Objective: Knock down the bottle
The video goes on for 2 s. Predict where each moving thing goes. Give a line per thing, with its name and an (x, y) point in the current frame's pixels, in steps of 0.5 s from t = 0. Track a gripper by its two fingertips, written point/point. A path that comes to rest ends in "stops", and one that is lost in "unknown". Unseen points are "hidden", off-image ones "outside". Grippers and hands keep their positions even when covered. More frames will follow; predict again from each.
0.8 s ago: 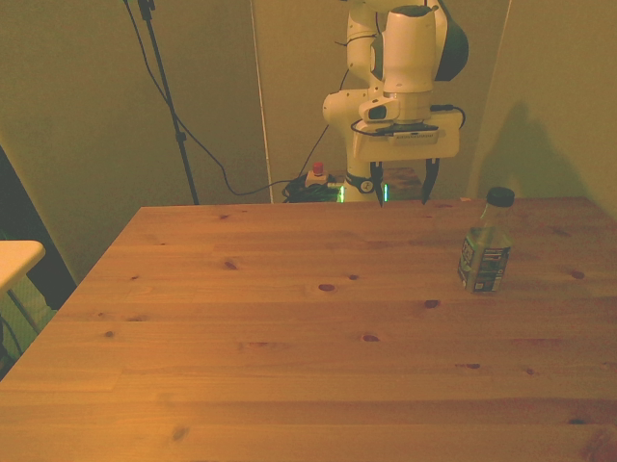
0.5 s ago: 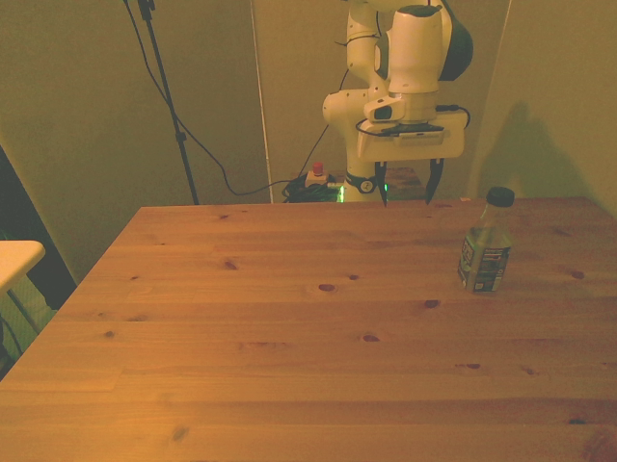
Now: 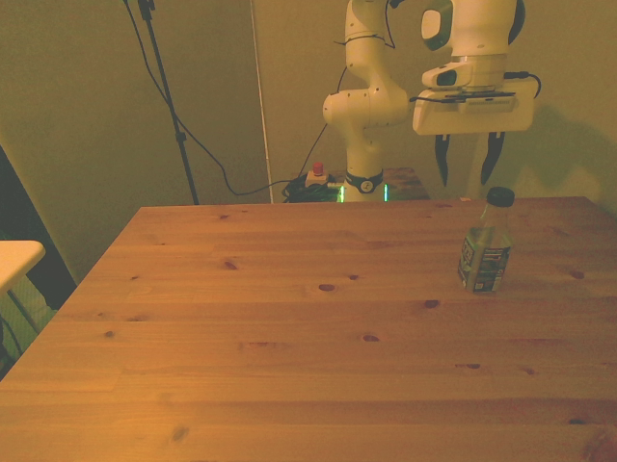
clear bottle with dark cap: (486, 246) (486, 246) (486, 246) (485, 267) (485, 279)
gripper: (444, 180)/(483, 178) (475, 195)/(498, 195) (497, 201)/(503, 202) (511, 215)/(511, 215) (498, 263)/(498, 263)

